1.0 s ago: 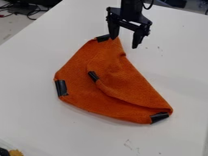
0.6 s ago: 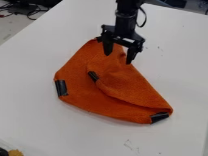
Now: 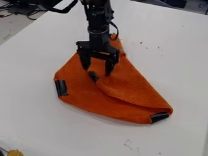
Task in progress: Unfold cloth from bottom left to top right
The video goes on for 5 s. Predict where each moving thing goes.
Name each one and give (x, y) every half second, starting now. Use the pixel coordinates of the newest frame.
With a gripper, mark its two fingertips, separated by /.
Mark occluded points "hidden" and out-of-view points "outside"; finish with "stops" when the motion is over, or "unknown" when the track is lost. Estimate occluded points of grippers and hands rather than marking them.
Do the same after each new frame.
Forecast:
orange cloth with black tape: (110, 85) (110, 85) (110, 85) (110, 85) (110, 85) (110, 85) (110, 85) (110, 86) (111, 87) (115, 85) (128, 86)
black robot gripper: (86, 70)/(107, 76) (83, 76)/(102, 79) (91, 78)/(94, 79) (88, 74)/(96, 76) (83, 75)/(104, 78) (83, 76)/(103, 79) (90, 79)/(98, 80) (95, 77)/(98, 78) (106, 64)/(109, 65) (140, 54)/(143, 54) (169, 57)/(172, 58)

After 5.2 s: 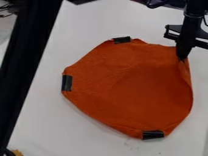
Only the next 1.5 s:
black robot gripper: (180, 59)/(184, 60) (185, 57)/(199, 60) (183, 68)/(206, 74) (168, 66)/(193, 71)

